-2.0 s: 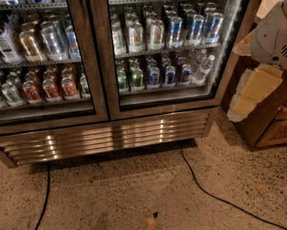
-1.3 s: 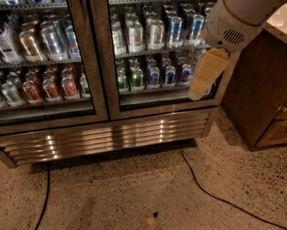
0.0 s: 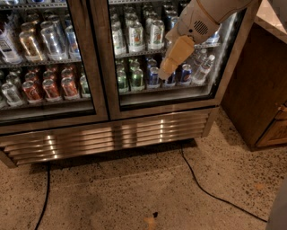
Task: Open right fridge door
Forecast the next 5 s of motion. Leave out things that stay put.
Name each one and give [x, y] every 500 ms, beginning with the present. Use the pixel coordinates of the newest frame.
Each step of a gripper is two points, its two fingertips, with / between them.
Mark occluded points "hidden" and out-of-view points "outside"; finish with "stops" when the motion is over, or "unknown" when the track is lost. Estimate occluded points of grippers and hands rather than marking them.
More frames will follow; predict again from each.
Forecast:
robot gripper: [162, 77]/[166, 37] [162, 77]/[166, 37] [159, 75]/[164, 35] [152, 74]/[154, 38] [146, 74]/[144, 42] [143, 70]/[142, 39] [143, 62]/[140, 28] [139, 53]/[135, 20] [134, 48]/[130, 12] [126, 43]/[121, 5] [98, 43]/[88, 2]

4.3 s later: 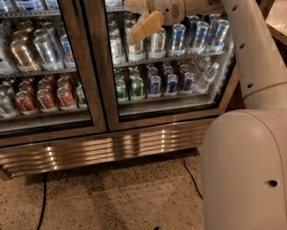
robot gripper: [130, 42]/[125, 4] [111, 43]/[103, 4] [93, 42]/[83, 2] [90, 43]/[80, 5] [96, 46]/[87, 14] [95, 46]/[86, 13] [91, 48]/[85, 12] [91, 47]/[86, 10] [91, 47]/[88, 8] [81, 46]/[78, 5] [72, 44]/[69, 3]

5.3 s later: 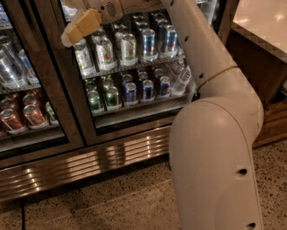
robot gripper: [65, 44]/[63, 1] [60, 48]/[59, 3] [55, 52]/[56, 4] [50, 54]/[53, 4] [46, 52]/[53, 4] [40, 41]/[53, 4] [39, 30]/[52, 4] [39, 30]/[52, 5] [39, 31]/[52, 5] [38, 30]/[46, 11] [38, 30]/[39, 17]

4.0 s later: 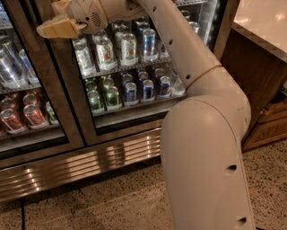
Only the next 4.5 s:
robot gripper: [39, 31]/[52, 5] [38, 30]/[46, 11] [38, 30]/[39, 17] [35, 29]/[33, 21] [27, 27]/[27, 23] [26, 28]/[25, 23] [26, 28]/[25, 23] [28, 38]/[24, 22] [34, 46]/[25, 20] [39, 50]/[25, 19]

